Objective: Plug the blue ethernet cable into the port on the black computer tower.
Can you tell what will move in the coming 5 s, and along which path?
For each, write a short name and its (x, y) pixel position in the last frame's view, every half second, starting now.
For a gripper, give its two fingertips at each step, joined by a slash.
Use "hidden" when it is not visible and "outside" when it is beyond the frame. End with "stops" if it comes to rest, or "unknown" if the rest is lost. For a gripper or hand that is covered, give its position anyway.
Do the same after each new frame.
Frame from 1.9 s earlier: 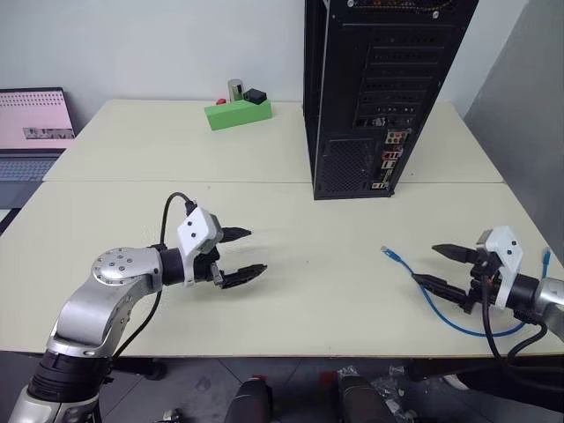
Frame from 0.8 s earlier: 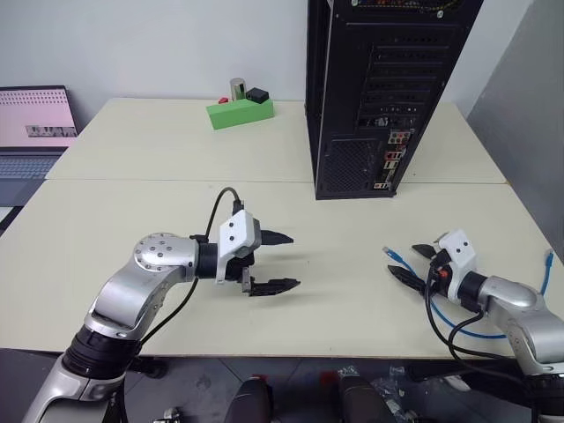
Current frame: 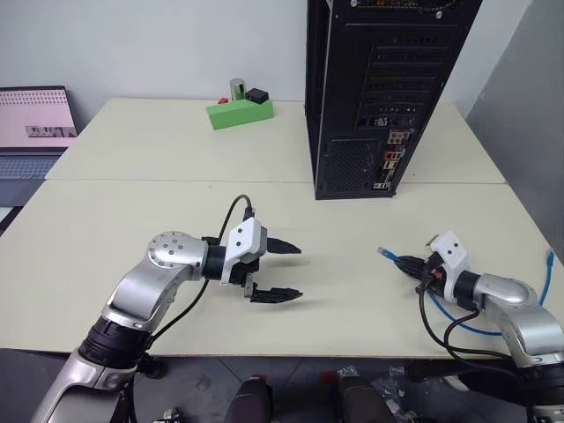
blue ethernet cable: (469, 300) (438, 293) (427, 293) (424, 293) (423, 292) (422, 289) stops
left gripper: (301, 252)/(303, 293) (318, 249)/(317, 288) (321, 254)/(320, 283) (325, 259)/(324, 277) (331, 261)/(329, 272) (332, 255)/(327, 266) (331, 250)/(326, 260) stops
right gripper: (397, 256)/(394, 261) (352, 258)/(351, 264) (338, 265)/(336, 271) (345, 260)/(342, 274) (362, 250)/(356, 278) (347, 251)/(339, 274) (336, 252)/(331, 265) (333, 253)/(332, 259) stops

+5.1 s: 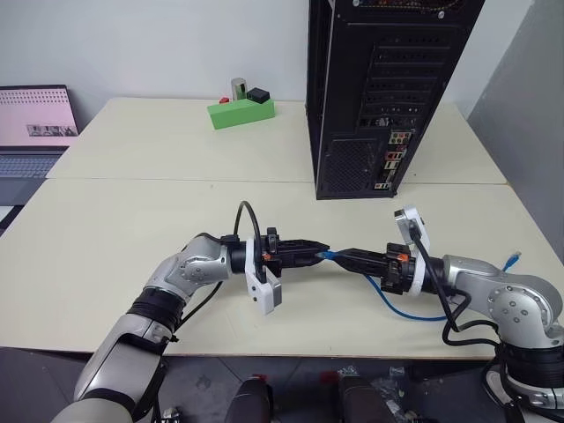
blue ethernet cable: (419, 287) (419, 287) (451, 263) (461, 251) (461, 248) (459, 245) (459, 245) (459, 245) (458, 244) (456, 242) (452, 240)
left gripper: (330, 247)/(324, 258) (319, 222)/(318, 249) (315, 189)/(334, 212) (328, 171)/(350, 193) (330, 168)/(352, 190) stops
right gripper: (333, 253)/(331, 257) (334, 253)/(332, 257) (397, 187)/(394, 190) (403, 169)/(400, 172) (399, 164)/(395, 167) (396, 160)/(392, 164) (396, 160)/(392, 164) (396, 160)/(392, 164) (394, 160)/(390, 163) (389, 156)/(386, 160) (387, 153)/(384, 158)

